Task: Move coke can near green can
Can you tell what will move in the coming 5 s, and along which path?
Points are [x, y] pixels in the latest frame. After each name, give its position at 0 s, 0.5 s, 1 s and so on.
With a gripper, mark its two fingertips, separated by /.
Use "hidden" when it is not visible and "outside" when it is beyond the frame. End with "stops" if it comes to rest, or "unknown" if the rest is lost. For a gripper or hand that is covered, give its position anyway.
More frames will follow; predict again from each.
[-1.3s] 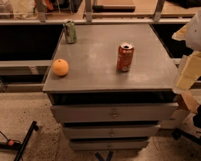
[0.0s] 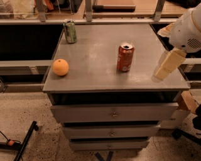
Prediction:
red coke can: [125, 57] [125, 57] [125, 57] [125, 57] [125, 57] [123, 58] [122, 58] [122, 56] [123, 53] [118, 51] [109, 45]
robot gripper: [155, 79]/[158, 33] [145, 74]/[151, 33] [138, 68]/[146, 33] [130, 65]/[138, 36] [126, 64]/[133, 39] [117, 62]/[126, 44] [115, 61]/[122, 48] [116, 58]/[122, 47] [116, 55]/[122, 44] [112, 52]/[117, 41] [103, 46]/[108, 36]

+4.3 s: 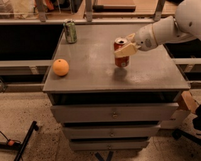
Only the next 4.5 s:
red coke can: [122, 53] [112, 47] [103, 41] [94, 36] [89, 34] [87, 35] [87, 36] stops
robot gripper: [115, 54]/[121, 43] [106, 48]/[111, 38] [97, 43]/[102, 33] [88, 37]/[93, 28] [82, 36]/[87, 27] [79, 36]/[84, 28] [79, 37]/[84, 28] stops

